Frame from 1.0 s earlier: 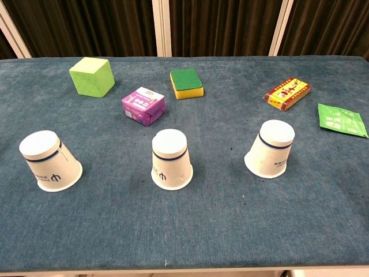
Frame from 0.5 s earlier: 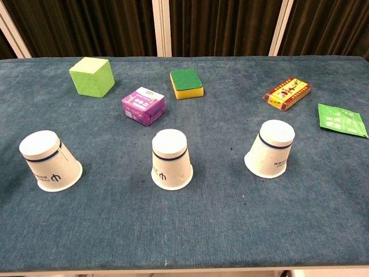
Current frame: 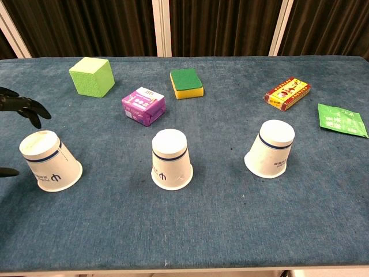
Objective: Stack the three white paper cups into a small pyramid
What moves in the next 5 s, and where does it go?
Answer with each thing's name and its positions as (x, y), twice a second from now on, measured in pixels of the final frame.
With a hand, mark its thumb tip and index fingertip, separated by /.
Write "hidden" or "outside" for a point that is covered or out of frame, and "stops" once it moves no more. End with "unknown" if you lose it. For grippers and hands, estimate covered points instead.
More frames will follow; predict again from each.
white paper cup with blue stripe: (51, 161) (71, 148) (101, 151) (119, 157) stops
white paper cup with blue stripe: (270, 149) (270, 149) (270, 149) (270, 149) (270, 149) (270, 149) (270, 149) (265, 132) (189, 100) (142, 110) (136, 119)
left robot hand: (18, 173)/(50, 118) (49, 154)/(68, 114) (83, 154)/(99, 120) (101, 164)/(119, 126) (94, 162)/(119, 105) (41, 131)/(60, 66) (10, 122)/(24, 55) outside outside outside outside
right robot hand: outside outside outside outside outside (325, 152)/(280, 87) (299, 152)/(264, 109) (279, 133)/(253, 109) (202, 100)/(169, 76) (148, 109)/(116, 88) (142, 118)/(107, 92)

